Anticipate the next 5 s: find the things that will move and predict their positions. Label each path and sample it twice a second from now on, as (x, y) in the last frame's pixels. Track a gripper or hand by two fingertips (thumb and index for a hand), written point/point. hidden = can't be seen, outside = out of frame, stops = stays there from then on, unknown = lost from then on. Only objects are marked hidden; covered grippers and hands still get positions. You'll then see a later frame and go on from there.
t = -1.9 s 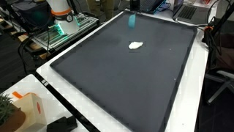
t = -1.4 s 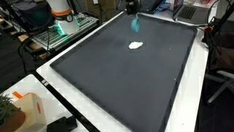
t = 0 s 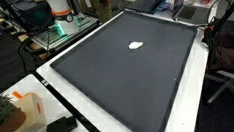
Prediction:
gripper: outside (115, 8)/(121, 2) (120, 19)/(125, 12) (126, 20)/(132, 13) (129, 24)/(134, 17) (124, 37)/(130, 30) (122, 43)/(128, 35) (126, 41)/(130, 33) (129, 39)/(133, 31) (131, 38)/(135, 30) (135, 38)/(138, 30)

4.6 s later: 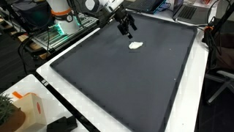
gripper: (132, 37)/(136, 30) (134, 39)/(138, 31) (135, 39)/(138, 31) (136, 40)/(140, 32) (138, 39)/(142, 32) (140, 38)/(145, 30) (143, 37)/(149, 29) (143, 36)/(150, 28) (144, 35)/(150, 27) (147, 33)/(154, 25) (149, 33)/(155, 25)

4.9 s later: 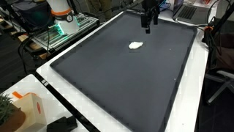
gripper: (149, 33)/(155, 25) (145, 33)/(152, 25) (141, 31)/(149, 24) (141, 30)/(150, 23) (145, 28)/(154, 21) (147, 29)/(157, 23) (149, 30)/(160, 24) (148, 31)/(159, 26) (149, 31)/(159, 26) (142, 33)/(154, 27) (144, 40)/(156, 33)

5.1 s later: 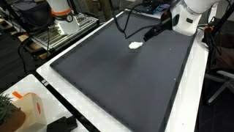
gripper: (145, 41)/(156, 34) (141, 44)/(154, 38) (138, 47)/(151, 41) (137, 48)/(150, 43) (137, 48)/(151, 43) (144, 40)/(155, 33) (160, 43)/(168, 33) (160, 42)/(168, 31) (152, 42)/(161, 33) (134, 32)/(145, 24) (122, 25)/(135, 19)

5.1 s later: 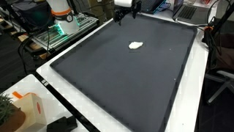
teal measuring scoop: hidden hidden hidden hidden hidden hidden hidden hidden hidden (132, 5) (132, 14)
human hand: outside outside outside (108, 11)/(107, 15) (109, 4)/(110, 6) outside outside outside outside outside outside
gripper: (120, 25)/(133, 18) (114, 23)/(127, 16) (106, 22)/(117, 16) (106, 7)/outside outside outside outside outside outside outside outside

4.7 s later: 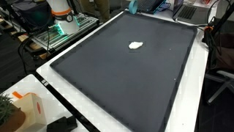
teal measuring scoop: (133, 6) (132, 18) (132, 26) (134, 34) (134, 38) (134, 34) (134, 27) (134, 20) (127, 10) hidden hidden
gripper: outside (129, 5)/(134, 2) (130, 17)/(135, 13) (132, 24)/(137, 21) (134, 30)/(139, 26) (134, 31)/(140, 28) (134, 32)/(140, 29) (135, 9)/(140, 6) outside outside outside

